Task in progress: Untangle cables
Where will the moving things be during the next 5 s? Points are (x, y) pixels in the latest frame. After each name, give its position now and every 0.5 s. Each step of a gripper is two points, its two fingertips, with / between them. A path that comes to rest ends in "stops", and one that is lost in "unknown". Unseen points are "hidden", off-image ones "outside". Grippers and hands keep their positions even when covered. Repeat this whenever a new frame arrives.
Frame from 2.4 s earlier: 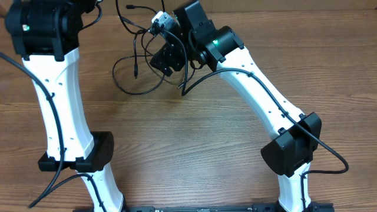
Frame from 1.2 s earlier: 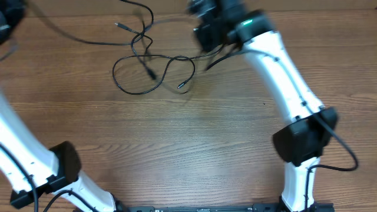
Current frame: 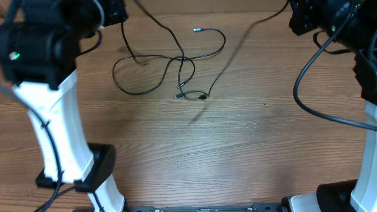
black USB cable: (239, 50) (318, 71) (336, 37) (369, 65) (359, 105) (357, 65) stops
black USB cable: (164, 50) (174, 85) stops
robot's left gripper: outside (118, 14)/(153, 5) (150, 14)/(173, 16) (149, 10)/(173, 14) outside/(173, 3) (150, 11)/(170, 15) (149, 22)/(168, 26) (151, 22)/(168, 26) (151, 27)/(168, 31) stops
robot's right gripper: outside outside outside outside outside outside outside outside outside (363, 34)/(372, 63) (372, 40)/(371, 69)

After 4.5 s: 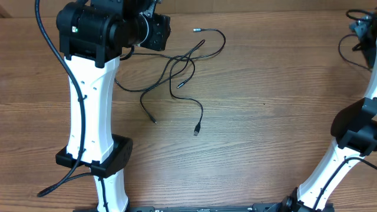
black USB cable: (359, 64) (359, 64) (359, 64) (359, 64) (359, 64) (359, 64) (359, 64) (356, 54) (353, 51) stops
robot's left gripper: (151, 27)/(169, 32) (150, 26)/(170, 31) (151, 21)/(170, 26) (152, 26)/(169, 30) (164, 23)/(180, 27) (165, 24)/(180, 27) (165, 28)/(180, 31) (171, 30)/(185, 33) (171, 30)/(185, 33) (173, 25)/(185, 28) (176, 28)/(189, 31)
robot's right gripper: (363, 34)/(372, 63) (372, 40)/(371, 69) (350, 66)/(348, 91) (353, 69)/(349, 92) outside/(369, 98) outside/(374, 86) outside (374, 75)/(374, 75) outside (370, 44)/(370, 44) (366, 25)/(374, 49)

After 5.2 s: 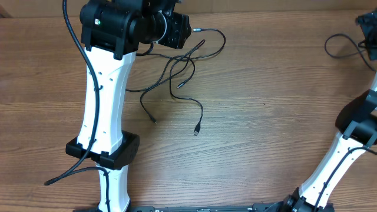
black USB cable: (175, 85) (175, 85) (175, 85) (176, 88) (215, 47) (290, 53) (351, 80) (357, 73) (352, 84) (352, 92) (351, 94)
robot's left gripper: (175, 28)/(190, 32) (175, 25)/(191, 29) (112, 22)/(133, 18) (80, 29)/(103, 21) (90, 28)/(113, 21) (104, 28)/(128, 22) (113, 27)/(137, 23) (120, 28)/(145, 24) (120, 28)/(145, 24) (123, 27)/(148, 25) (128, 28)/(154, 26)
robot's right gripper: (362, 21)/(370, 47) (243, 15)/(263, 28) (189, 28)/(213, 35) (200, 56)/(204, 57) outside outside outside outside outside outside outside

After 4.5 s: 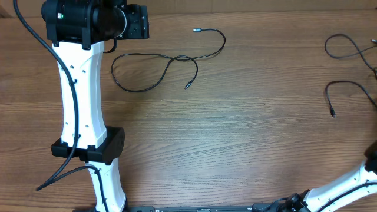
black cable with silver plugs: (167, 62) (167, 62) (167, 62) (167, 62) (167, 62) (167, 62) (167, 61) (180, 50) (204, 35) (262, 20) (310, 37)
robot's left gripper: (123, 27)/(148, 25) (128, 28)/(154, 26) (129, 28)/(155, 27) (120, 27)/(156, 26) (62, 33)/(97, 19) (66, 33)/(100, 18) (71, 32)/(105, 18) (73, 31)/(107, 19) (73, 31)/(107, 19) (77, 31)/(111, 18) (81, 30)/(115, 18)
robot's right gripper: outside outside outside (289, 1)/(308, 18) (158, 44)/(181, 44) (159, 61)/(174, 82) (158, 62)/(164, 76) (161, 71)/(161, 71) (201, 12)/(201, 12) outside outside

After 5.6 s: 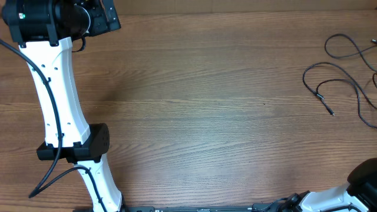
black cable with silver plugs: (337, 81) (337, 88) (336, 88) (336, 88) (336, 88) (337, 91) (347, 95) (370, 98) (368, 104) (366, 106) (366, 106)
black USB cable: (349, 97) (349, 97) (349, 97) (349, 97) (349, 97) (348, 97) (347, 98) (346, 100) (346, 103) (343, 104) (343, 104)
robot's left gripper: (82, 30)/(116, 19) (89, 29)/(124, 19) (93, 32)/(128, 24) (96, 34)/(129, 25) (96, 37)/(129, 28) (96, 38)/(130, 29) (98, 38)/(131, 29) (101, 38)/(135, 29) (102, 34)/(136, 27) (102, 33)/(136, 26) (101, 27)/(135, 19)
robot's right gripper: outside outside (349, 48)/(370, 66) (294, 34)/(314, 50) (300, 63)/(311, 85) (309, 70)/(310, 72) (335, 54)/(335, 54) outside outside outside outside

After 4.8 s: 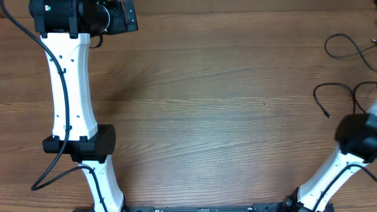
robot's left gripper: (101, 27)/(135, 20) (101, 28)/(134, 21) (101, 34)/(135, 28) (100, 37)/(134, 32) (100, 37)/(134, 32) (99, 33)/(133, 28) (99, 35)/(134, 30) (109, 36)/(141, 29) (122, 2)/(157, 5) outside/(158, 5) (103, 45)/(143, 54)
robot's right gripper: outside outside (293, 22)/outside outside (300, 98)/(339, 92) (305, 105)/(335, 115) (299, 120)/(326, 133) (296, 123)/(324, 137) stops

